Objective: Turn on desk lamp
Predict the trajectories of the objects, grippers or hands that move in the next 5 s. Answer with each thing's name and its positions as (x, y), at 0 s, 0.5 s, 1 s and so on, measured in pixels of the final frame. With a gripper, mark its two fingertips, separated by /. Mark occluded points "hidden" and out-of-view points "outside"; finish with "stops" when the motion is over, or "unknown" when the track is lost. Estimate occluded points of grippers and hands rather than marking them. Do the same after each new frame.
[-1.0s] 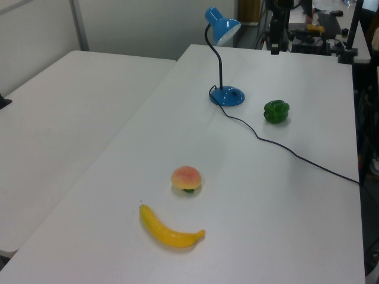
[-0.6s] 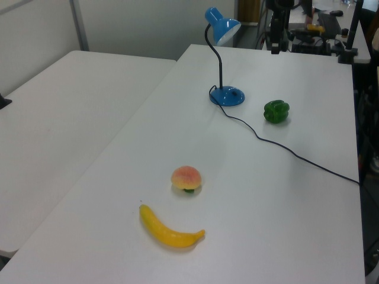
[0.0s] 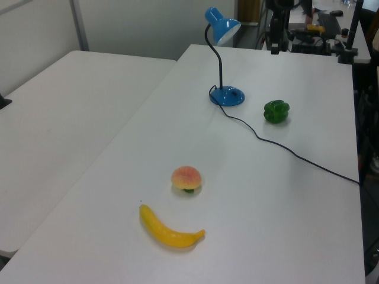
gripper: (279, 41)/(275, 54) (279, 41)/(274, 55) (278, 48)/(275, 56) (275, 56)/(275, 56) (272, 68)/(272, 68) (264, 81)/(264, 81) (264, 86)/(264, 86) (254, 89)/(254, 89) (243, 88)/(242, 88) (237, 88)/(237, 88) (236, 89)/(236, 89)

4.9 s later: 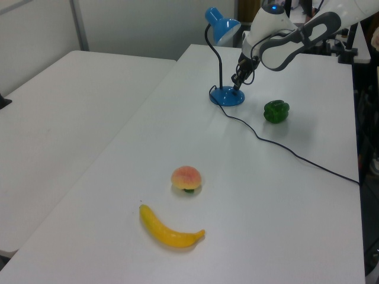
gripper: (236, 89)/(236, 89) (235, 89)/(234, 90) (234, 90)/(234, 90) (234, 90)/(234, 90) (234, 90)/(233, 90) (232, 90)/(232, 90) (232, 90)/(232, 90) (244, 89)/(244, 89) (251, 82)/(251, 83) (268, 65)/(267, 65) (277, 46)/(276, 49)

